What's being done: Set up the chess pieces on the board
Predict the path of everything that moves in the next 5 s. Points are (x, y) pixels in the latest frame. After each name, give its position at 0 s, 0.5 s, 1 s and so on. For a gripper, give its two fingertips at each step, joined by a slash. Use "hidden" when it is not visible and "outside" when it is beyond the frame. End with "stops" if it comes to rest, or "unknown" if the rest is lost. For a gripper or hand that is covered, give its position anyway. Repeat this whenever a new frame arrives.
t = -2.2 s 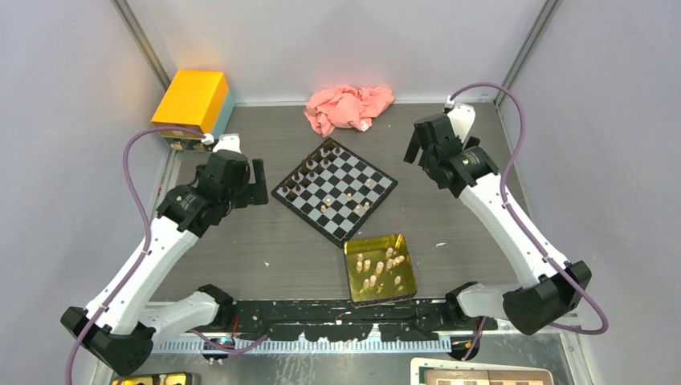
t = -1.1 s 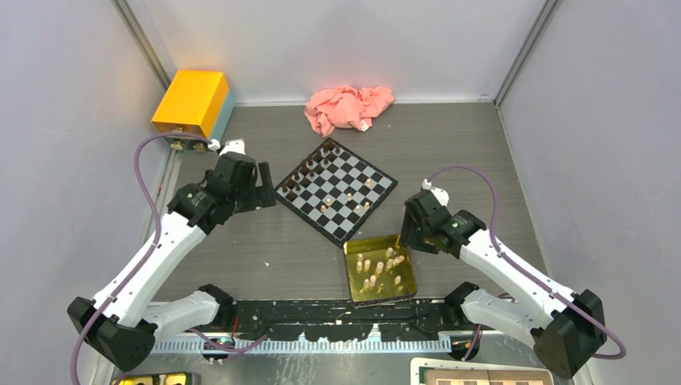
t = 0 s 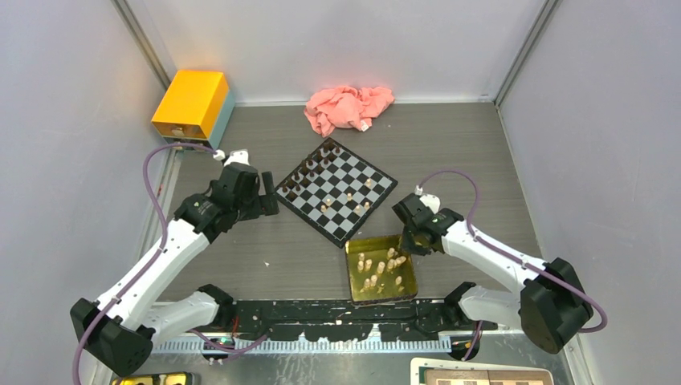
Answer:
gold tin of chess pieces: (381, 269) (382, 259) (390, 241) (400, 204) (413, 172) (420, 166) (426, 161) stops
robot's right gripper: (405, 249)/(410, 250) (417, 252)/(418, 252) (429, 243)/(430, 243) (438, 203)/(439, 204) (453, 178)/(454, 178) (462, 167)/(462, 168) (459, 165)/(461, 167) (458, 155)/(465, 162) (432, 138)/(445, 143) (380, 147)/(394, 148) (363, 177)/(377, 176)

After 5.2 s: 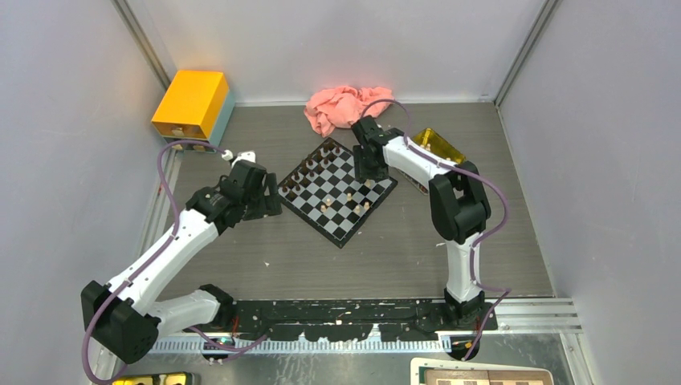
robot's right gripper: (362, 182)/(376, 181) (363, 184)/(372, 183) (365, 180)/(369, 180) (364, 181)/(371, 180) (368, 181)/(369, 181) (376, 178)/(378, 178) (379, 170)/(381, 170) (378, 171)/(380, 171) (377, 173)/(379, 173) stops

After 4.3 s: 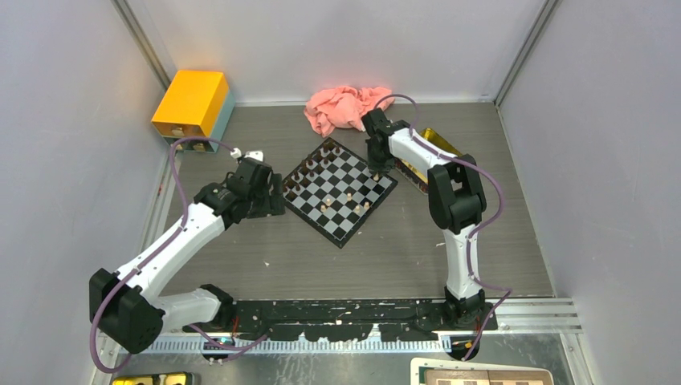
light wooden pawn: (366, 205) (366, 205) (366, 205) (366, 205) (366, 205) (366, 205) (366, 205) (367, 199) (369, 188) stops
robot's right gripper: (376, 175)/(378, 175) (373, 176)/(379, 176) (370, 175)/(380, 175) (364, 190)/(375, 188) (363, 203)/(375, 202) (362, 201)/(373, 200) (364, 203)/(370, 202) (365, 201)/(368, 201) (364, 185)/(367, 185) (371, 179)/(373, 178) (371, 181)/(374, 181)

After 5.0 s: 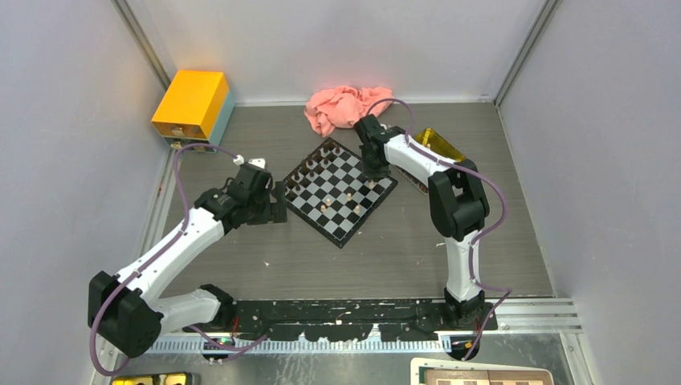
light wooden pawn: (358, 207) (358, 207) (358, 207) (358, 207) (358, 207) (358, 207) (358, 207) (356, 203) (361, 194) (365, 190) (365, 190)
robot's right gripper: (371, 181)/(374, 180) (369, 179)/(374, 179) (367, 179)/(376, 179) (361, 192)/(374, 190) (355, 203)/(368, 201) (353, 205)/(365, 203) (355, 208)/(361, 207) (353, 200)/(356, 200) (361, 189)/(364, 188) stops

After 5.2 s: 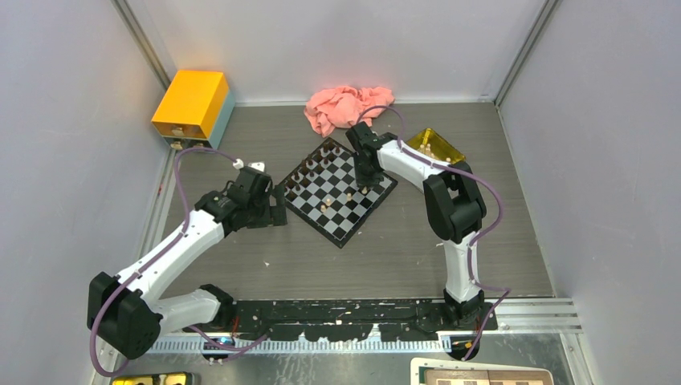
robot's right gripper: (363, 189)/(367, 188) (360, 189)/(370, 188) (355, 182)/(366, 181) (347, 189)/(358, 187) (346, 195)/(357, 193) (345, 196)/(354, 194) (348, 197)/(351, 196) (349, 196)/(353, 195) (353, 195)/(356, 194) stops

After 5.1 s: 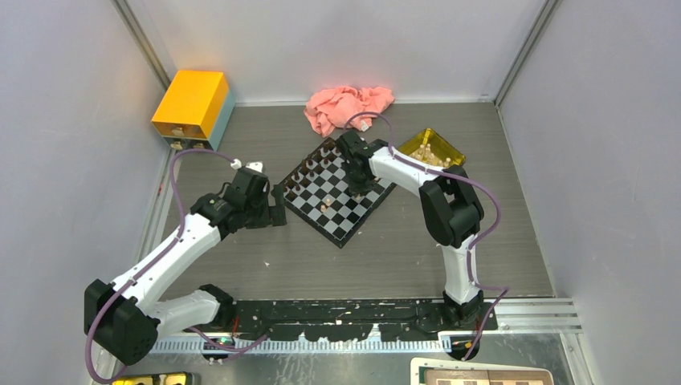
light wooden pawn: (328, 200) (328, 200) (328, 200) (328, 200) (328, 200) (328, 200) (328, 200) (332, 200) (340, 201) (348, 204) (352, 203)
robot's right gripper: (358, 195)/(361, 194) (354, 196)/(365, 194) (345, 185)/(356, 182) (327, 192)/(339, 188) (326, 199)/(338, 195) (325, 202)/(337, 198) (327, 201)/(332, 200) (328, 200)/(331, 199) (339, 199)/(342, 198) (348, 201)/(351, 200) (351, 201)/(354, 200)

